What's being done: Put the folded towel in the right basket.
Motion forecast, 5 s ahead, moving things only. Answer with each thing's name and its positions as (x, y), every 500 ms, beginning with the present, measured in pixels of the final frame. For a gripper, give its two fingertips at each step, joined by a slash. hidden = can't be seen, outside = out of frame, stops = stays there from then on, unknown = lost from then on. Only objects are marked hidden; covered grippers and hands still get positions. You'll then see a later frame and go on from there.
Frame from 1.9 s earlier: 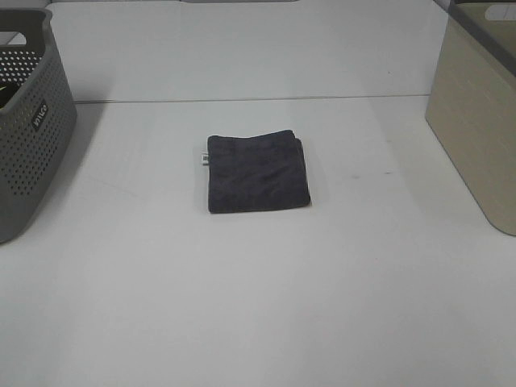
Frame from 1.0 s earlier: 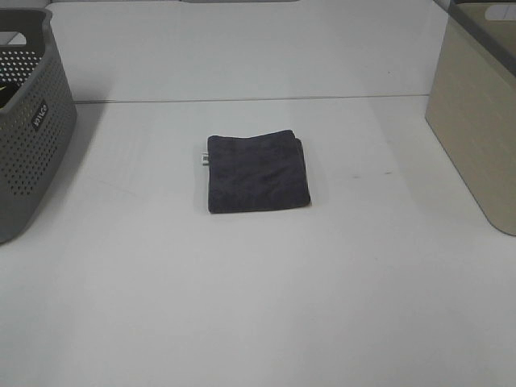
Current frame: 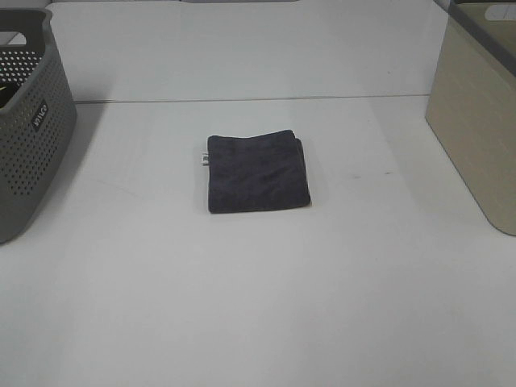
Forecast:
black robot gripper: outside outside outside outside outside (484, 35)/(514, 42) (370, 48)/(416, 54) (300, 100)/(345, 105) (283, 141)/(323, 151) (282, 154)/(318, 169) (273, 159)/(309, 172)

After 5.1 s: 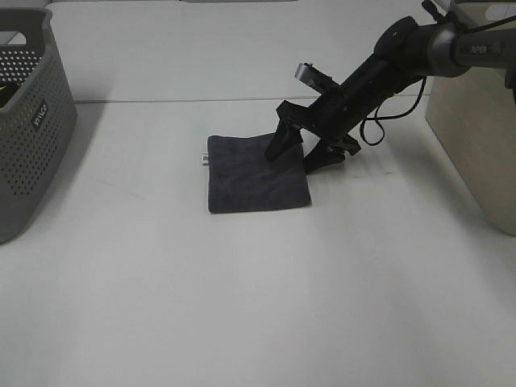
folded dark grey towel: (257, 173) (255, 172) (308, 104) (361, 37) hidden hidden hidden hidden hidden hidden hidden
black robot gripper: (269, 160)/(306, 172) (278, 164)/(285, 166) outside outside outside outside outside outside outside outside outside

